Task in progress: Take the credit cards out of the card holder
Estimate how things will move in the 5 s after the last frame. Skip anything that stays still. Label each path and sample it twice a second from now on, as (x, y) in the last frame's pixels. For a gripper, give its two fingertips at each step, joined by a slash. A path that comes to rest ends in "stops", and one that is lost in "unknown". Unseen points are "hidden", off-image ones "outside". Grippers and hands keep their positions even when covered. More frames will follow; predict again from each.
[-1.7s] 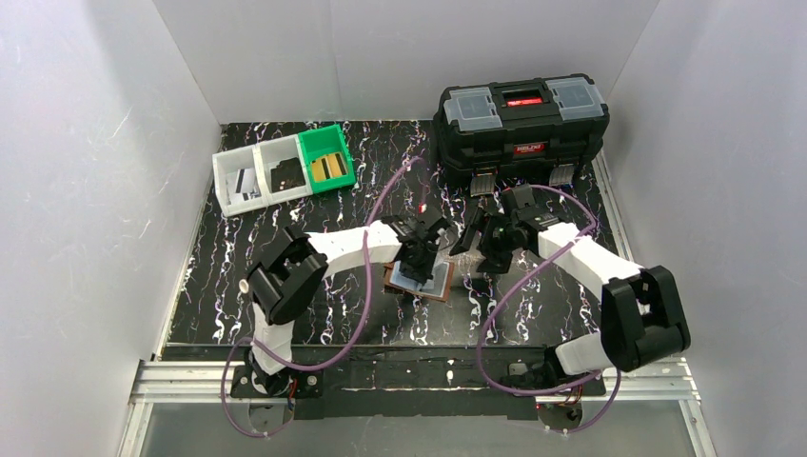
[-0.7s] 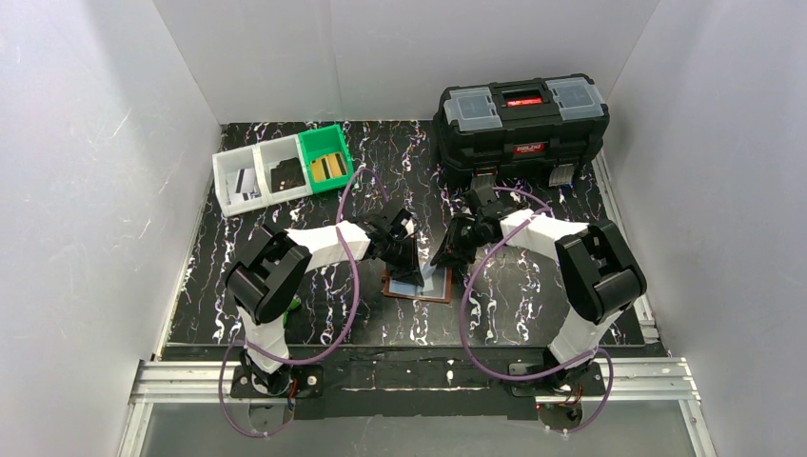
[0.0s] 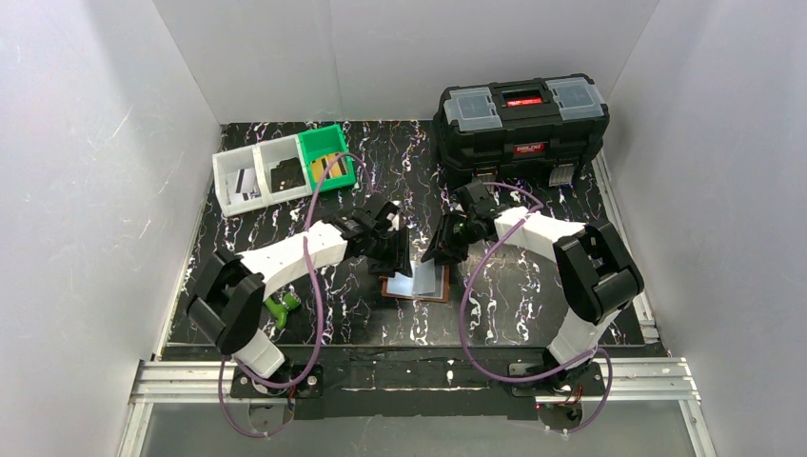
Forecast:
robot's left gripper: (395, 275)/(410, 274) (371, 268)/(387, 268) (382, 270)/(397, 269) (410, 275)/(420, 274) (418, 278)/(426, 277) (418, 281)/(426, 280) (418, 282)/(426, 280) (418, 282)/(422, 280) stops
robot's right gripper: (422, 259)/(429, 264) (389, 254)/(410, 264) (388, 255)/(410, 267) (429, 263)/(443, 270) (442, 276)/(442, 276) stops

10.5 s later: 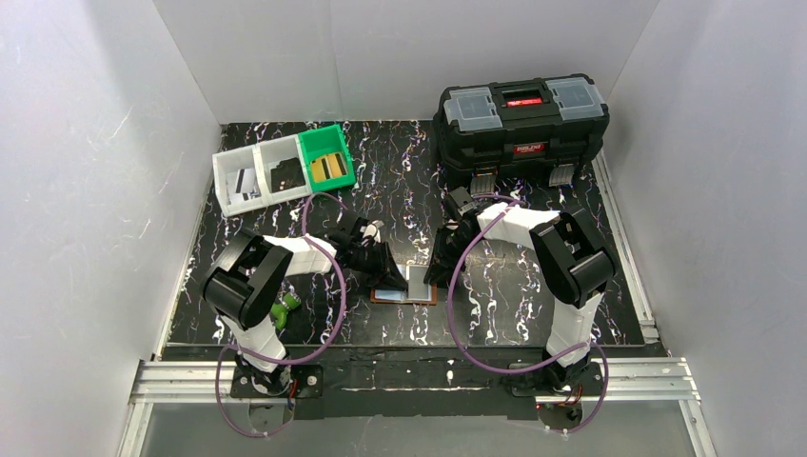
black credit card: (419, 283) (419, 283) (419, 283) (418, 284) (414, 283) (404, 282) (395, 282) (386, 282) (393, 256) (401, 236) (403, 233)
robot's left gripper: (405, 288)/(408, 287) (408, 291)/(411, 289) (409, 291)/(410, 291) (408, 292)/(409, 291) (404, 288)/(405, 287) (395, 289)/(395, 288) (387, 289)/(388, 289) (377, 287)/(378, 287) (383, 262)/(384, 261) (396, 234)/(396, 233) (396, 237)/(398, 232)
robot's right gripper: (425, 281)/(430, 283) (425, 281)/(430, 283) (425, 281)/(430, 283) (425, 281)/(430, 283) (423, 281)/(427, 283) (422, 281)/(427, 283) (423, 281)/(427, 283) (420, 279)/(428, 283) (408, 249)/(429, 261) (407, 229)/(415, 244) (408, 228)/(408, 228)

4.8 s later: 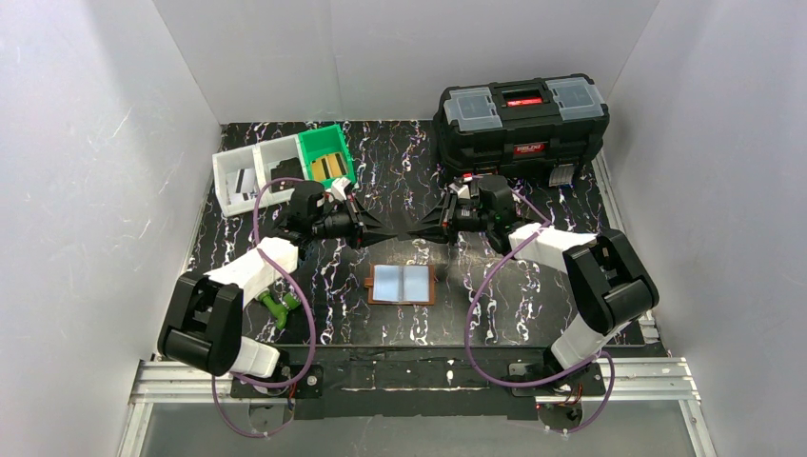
black credit card: (401, 235) (406, 231) (403, 234) (396, 232) (382, 215) hidden hidden hidden hidden hidden (286, 174)
robot's left gripper: (396, 233)/(397, 233) (394, 241)/(399, 230) (399, 229)/(399, 228) (398, 231)/(398, 230) (377, 202)/(378, 201) (325, 189)/(326, 189) (307, 175)/(308, 175) (293, 172)/(294, 172) (284, 165)/(284, 165) (273, 165)/(292, 164) (283, 160)/(304, 155)
robot's right gripper: (408, 229)/(409, 231) (406, 227)/(406, 227) (401, 233)/(401, 233) (402, 227)/(415, 249) (424, 235)/(445, 253) (443, 241)/(469, 255) (446, 244)/(473, 257) stops

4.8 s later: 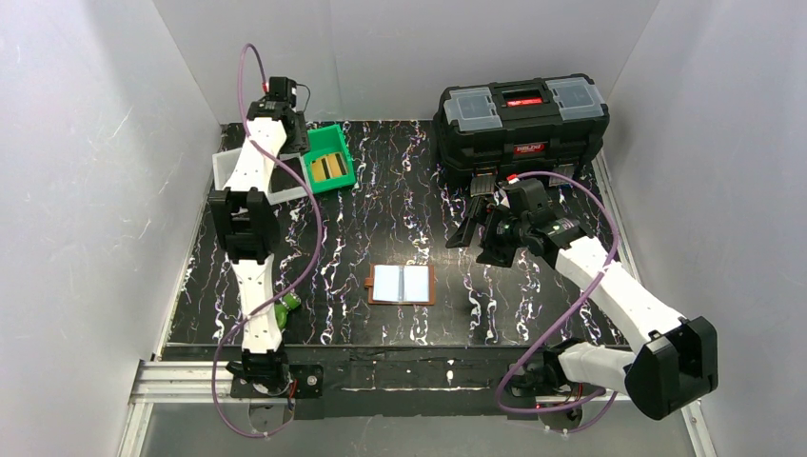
robot's left gripper: (279, 157)/(299, 154) (302, 185)/(325, 178) (357, 237)/(381, 236) (387, 270)/(411, 272) (400, 286)/(423, 289) (408, 286)/(427, 293) (414, 287)/(418, 288) stops
robot's right gripper: (449, 244)/(476, 258) (449, 246)/(478, 259) (453, 245)/(482, 259) (459, 249)/(487, 264) (458, 249)/(485, 265) (458, 250)/(486, 266) (457, 253)/(485, 269) (443, 263)/(464, 275) (427, 270)/(443, 279) (421, 274)/(438, 283) (421, 276)/(430, 281)

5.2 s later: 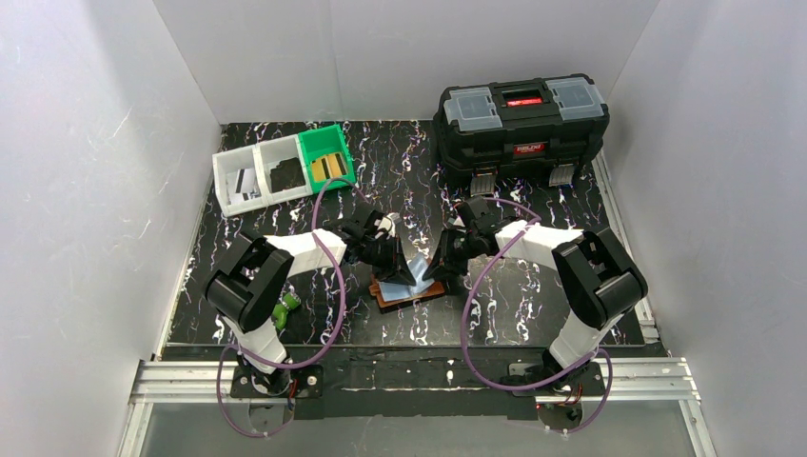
brown leather card holder: (409, 284) (409, 284) (410, 284) (412, 282) (412, 282) (408, 281) (403, 279) (398, 278) (394, 278) stops
robot's left gripper: (415, 284)/(416, 283) (411, 286)/(418, 283) (377, 280)/(388, 279) (373, 290)/(383, 288) (374, 288)/(383, 287) (374, 288)/(384, 287) (374, 288)/(384, 288) (373, 288)/(381, 287) (363, 278)/(372, 277) (346, 275)/(356, 275) (357, 249)/(374, 249)
robot's right gripper: (424, 277)/(425, 278) (422, 278)/(422, 278) (423, 277)/(423, 277) (418, 274)/(439, 284) (424, 264)/(447, 279) (418, 262)/(437, 281) (413, 249)/(428, 270) (398, 253)/(414, 275) (387, 246)/(405, 268) (374, 254)/(394, 275) (381, 240)/(404, 258)

